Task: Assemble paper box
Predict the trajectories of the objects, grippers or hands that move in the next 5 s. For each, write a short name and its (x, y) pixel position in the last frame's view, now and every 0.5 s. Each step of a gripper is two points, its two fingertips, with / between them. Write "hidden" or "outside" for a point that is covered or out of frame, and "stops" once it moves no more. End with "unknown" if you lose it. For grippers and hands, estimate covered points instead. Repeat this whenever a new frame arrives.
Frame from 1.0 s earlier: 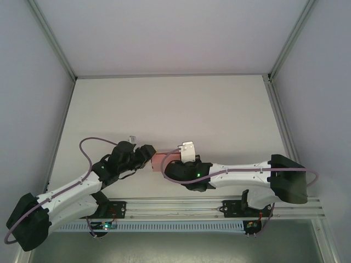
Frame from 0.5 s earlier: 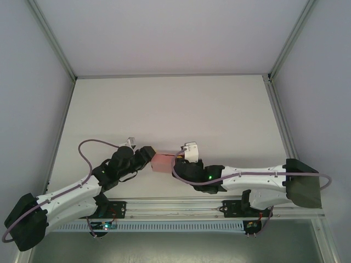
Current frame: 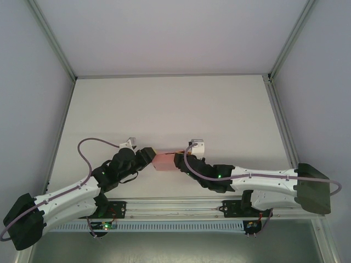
pink paper box: (169, 161) (170, 161) (172, 162) (171, 163) (170, 164) (171, 165) (174, 168) (175, 170) stops
robot's left gripper: (152, 154)/(155, 150) (155, 151)/(158, 149) (155, 155)/(159, 153) (158, 155)/(164, 153) (154, 158)/(159, 157) (156, 160)/(156, 160) (158, 159)/(158, 159) (160, 159)/(160, 159) stops
robot's right gripper: (178, 152)/(187, 152) (183, 156)/(185, 156) (183, 159)/(188, 157) (187, 157)/(191, 156) (183, 157)/(186, 157) (184, 157)/(188, 156) (185, 162)/(194, 159) (184, 166)/(197, 158) (191, 155)/(203, 154) (188, 159)/(195, 159) (183, 169)/(188, 167)

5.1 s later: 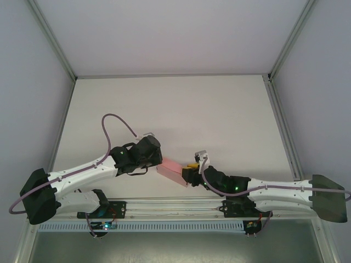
pink paper box: (173, 172) (173, 169) (172, 167) (171, 166) (169, 165) (168, 164) (168, 163) hidden hidden (178, 138) (178, 138)
robot's left gripper: (160, 157)/(160, 157) (159, 156)/(160, 156) (157, 153)/(157, 153) (156, 154)/(156, 154) (150, 155)/(162, 155) (130, 148)/(149, 144) (118, 145)/(136, 137) (116, 148)/(135, 141) (111, 147)/(130, 139) (109, 147)/(128, 139) (98, 135)/(118, 126)
robot's right gripper: (182, 168)/(187, 166) (182, 167)/(187, 164) (180, 163)/(184, 161) (179, 163)/(184, 161) (181, 163)/(194, 154) (172, 162)/(184, 144) (167, 167)/(169, 147) (170, 158)/(170, 150) (175, 137)/(173, 131) (176, 148)/(174, 129) (192, 119)/(208, 103)

